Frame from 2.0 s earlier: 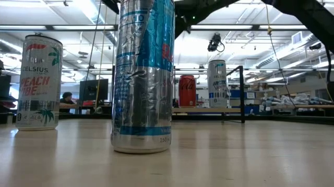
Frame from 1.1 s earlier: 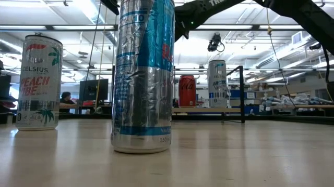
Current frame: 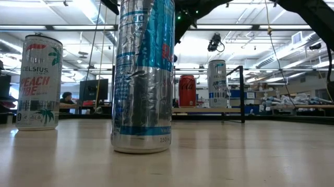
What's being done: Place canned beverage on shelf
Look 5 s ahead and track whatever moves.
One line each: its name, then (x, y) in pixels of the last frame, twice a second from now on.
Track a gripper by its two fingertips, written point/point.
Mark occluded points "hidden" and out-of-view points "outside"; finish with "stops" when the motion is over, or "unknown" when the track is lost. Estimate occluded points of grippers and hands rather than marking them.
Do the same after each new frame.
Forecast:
robot's right gripper: (142, 69)/(150, 72) (155, 72)/(164, 73) (164, 76)/(171, 76) (160, 59)/(167, 62) (153, 44)/(161, 50) (150, 60)/(162, 64) (152, 70)/(165, 73) (151, 71)/(165, 75) (151, 75)/(164, 78) (153, 76)/(165, 78) (163, 69)/(174, 71)

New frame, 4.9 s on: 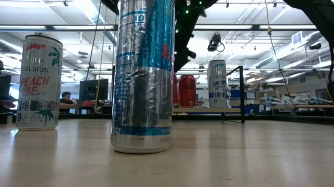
red Coca-Cola can: (169, 88) (178, 84) (184, 81) (188, 75) (188, 74) (187, 79) (187, 83) (188, 84) (188, 87) stops
robot's right gripper: (161, 73)/(172, 74) (169, 69)/(179, 70) (173, 66)/(184, 66) (181, 62)/(191, 62) (184, 68)/(194, 67) (183, 66)/(194, 70) (183, 68)/(193, 71) (183, 70)/(191, 72) stops

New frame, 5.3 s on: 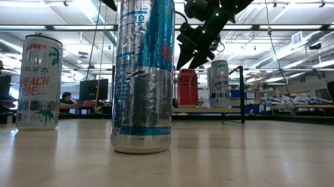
blue and silver Red Bull can: (144, 72) (144, 72) (144, 72) (144, 72) (144, 72) (144, 72) (144, 72) (144, 72) (144, 72) (138, 72) (120, 68)
robot's left gripper: (115, 11)/(113, 1) (115, 11)/(113, 0) (115, 11)/outside (114, 11)/outside (113, 11)/outside (113, 12)/outside (113, 11)/outside (114, 11)/outside (114, 13)/(115, 0) (108, 30)/(107, 15) (94, 41)/(91, 24)
robot's right gripper: (178, 68)/(188, 71) (170, 50)/(179, 56) (161, 10)/(163, 28) outside/(156, 5) outside outside outside outside/(134, 28) outside/(127, 26) (165, 4)/(126, 28) (124, 19)/(114, 32)

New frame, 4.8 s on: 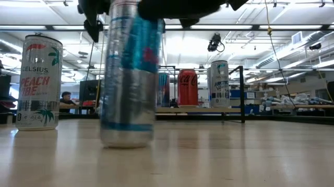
blue and silver Red Bull can: (131, 73) (118, 63) (135, 54) (150, 59) (159, 70) (162, 81) (162, 86) stops
robot's left gripper: (96, 42)/(94, 27) (97, 38)/(91, 20) (102, 40)/(92, 21) (118, 26)/(103, 6) (119, 25)/(104, 6) (119, 25)/(105, 5) (119, 24)/(105, 5) (119, 24)/(105, 5) (119, 24)/(105, 5) (116, 22)/(98, 0) (109, 21)/outside
robot's right gripper: (144, 11)/(122, 28) (118, 26)/(117, 37) (133, 27)/(138, 34) (149, 42)/(155, 45) (155, 52)/(161, 56) (155, 63)/(161, 66) (156, 71)/(162, 73) (156, 71)/(163, 73) (154, 68)/(161, 71) (152, 52)/(159, 56) (157, 14)/(161, 23)

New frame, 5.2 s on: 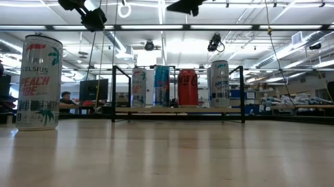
white Celsius Peach Vibe can: (40, 83) (40, 83) (40, 83) (40, 83) (39, 83) (40, 83) (53, 78) (101, 54) (129, 38) (135, 52) (136, 63)
robot's left gripper: (102, 28)/(80, 2) (81, 31)/(57, 1) (65, 42)/(44, 15) (59, 56)/(39, 37) (59, 69)/(39, 55) (53, 75)/(32, 67) (56, 72)/(38, 65) (105, 49)/(96, 42) (125, 32)/(123, 29) (135, 49)/(133, 47) (133, 68)/(131, 66)
robot's right gripper: outside/(167, 10) outside/(173, 4) outside/(177, 10) outside/(177, 11) outside/(177, 11) outside/(177, 12) outside/(178, 13) (180, 2)/(179, 15) (180, 2)/(179, 15) (180, 2)/(180, 15) (183, 6)/(183, 20)

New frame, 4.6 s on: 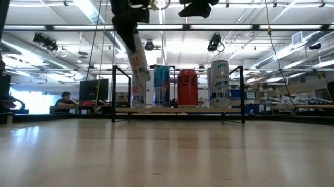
white Celsius Peach Vibe can: (137, 55) (136, 65) (134, 74) (133, 84) stops
robot's left gripper: (135, 52)/(133, 50) (133, 70)/(131, 68) (134, 75)/(131, 72) (133, 79)/(131, 76) (132, 79)/(130, 77) (133, 76)/(131, 74) (133, 62)/(131, 60) (130, 46)/(130, 42) (111, 5)/outside (99, 4)/outside (101, 33)/(89, 22)
robot's right gripper: (180, 2)/(180, 15) (184, 6)/(183, 20) (184, 6)/(182, 19) (184, 6)/(182, 19) (184, 5)/(182, 19) (184, 5)/(182, 19) (182, 2)/(181, 16) (185, 2)/(186, 15) outside outside/(228, 3) (247, 13)/(232, 30)

